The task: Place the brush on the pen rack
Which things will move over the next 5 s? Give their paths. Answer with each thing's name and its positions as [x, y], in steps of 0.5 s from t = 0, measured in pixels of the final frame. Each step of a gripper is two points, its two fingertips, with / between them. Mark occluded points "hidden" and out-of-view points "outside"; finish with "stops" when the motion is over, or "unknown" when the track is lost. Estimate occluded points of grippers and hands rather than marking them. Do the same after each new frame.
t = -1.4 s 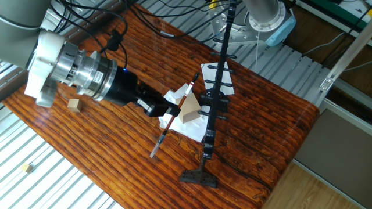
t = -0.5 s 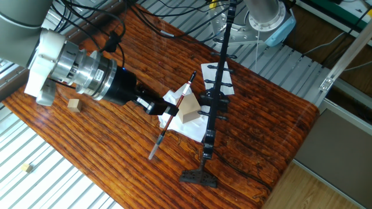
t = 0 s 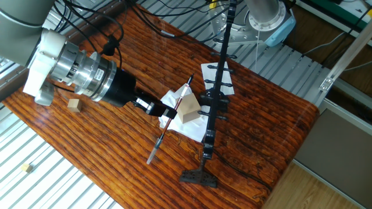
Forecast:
red-handled calligraphy brush: [170, 120] [169, 121] [167, 123] [167, 123] [170, 116] [172, 113] [175, 109] [178, 106] [178, 105] [176, 100] [177, 98]
gripper: [173, 112]/[173, 112] [171, 115]/[171, 115] [170, 117]/[170, 117] [171, 115]/[171, 115] [173, 108]/[173, 108] [175, 104]/[174, 104] [178, 100]/[178, 100] [180, 98]/[180, 98] [181, 98]/[181, 97] [178, 94]/[178, 94] [178, 90]/[178, 89]

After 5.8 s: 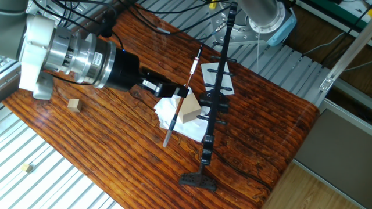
red-handled calligraphy brush: [183, 96] [185, 98] [185, 98] [185, 99] [186, 100] [188, 99] [189, 100] [190, 99] [191, 99] [192, 97] [191, 96]
gripper: [184, 88]/[184, 88] [188, 88]/[187, 88] [185, 92]/[185, 92] [187, 90]/[187, 90] [188, 91]/[188, 91] [191, 90]/[191, 90] [192, 90]/[192, 90] [193, 91]/[193, 91] [193, 90]/[193, 90] stops

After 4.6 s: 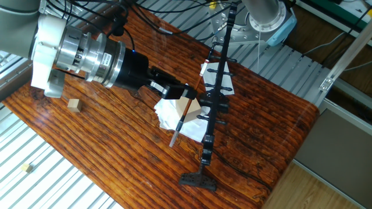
red-handled calligraphy brush: [192, 96] [191, 96] [191, 97] [188, 96] [184, 95] [177, 92] [168, 97] [164, 101] [167, 105] [169, 108] [171, 110]
gripper: [195, 88]/[194, 87] [193, 88]/[193, 88] [193, 89]/[193, 88] [194, 89]/[194, 88] [191, 86]/[190, 86] [181, 84]/[180, 84] [169, 88]/[168, 88] [163, 94]/[163, 94] [163, 98]/[163, 98] [171, 99]/[170, 100] [176, 97]/[176, 97]

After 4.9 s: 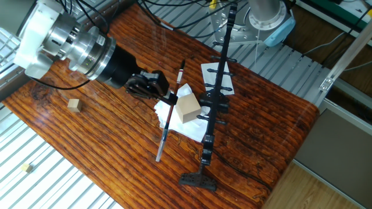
red-handled calligraphy brush: [171, 110] [170, 111] [170, 112] [170, 113] [169, 116] [169, 117] [172, 112] [175, 110] [178, 108] [181, 107] [183, 105]
gripper: [175, 98]/[174, 98] [176, 97]/[176, 97] [174, 98]/[174, 98] [174, 98]/[174, 99] [175, 103]/[175, 103] [173, 106]/[173, 106] [175, 102]/[175, 102] [178, 100]/[178, 100] [181, 102]/[181, 101] [184, 97]/[184, 97] [186, 95]/[186, 95]

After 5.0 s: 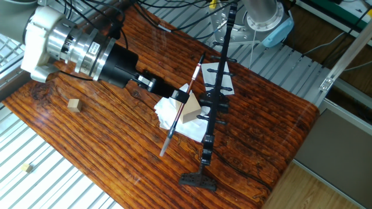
red-handled calligraphy brush: [183, 105] [183, 104] [183, 104] [183, 104] [185, 103] [185, 102] [184, 102] [183, 101] [182, 100] [183, 99] [183, 97]

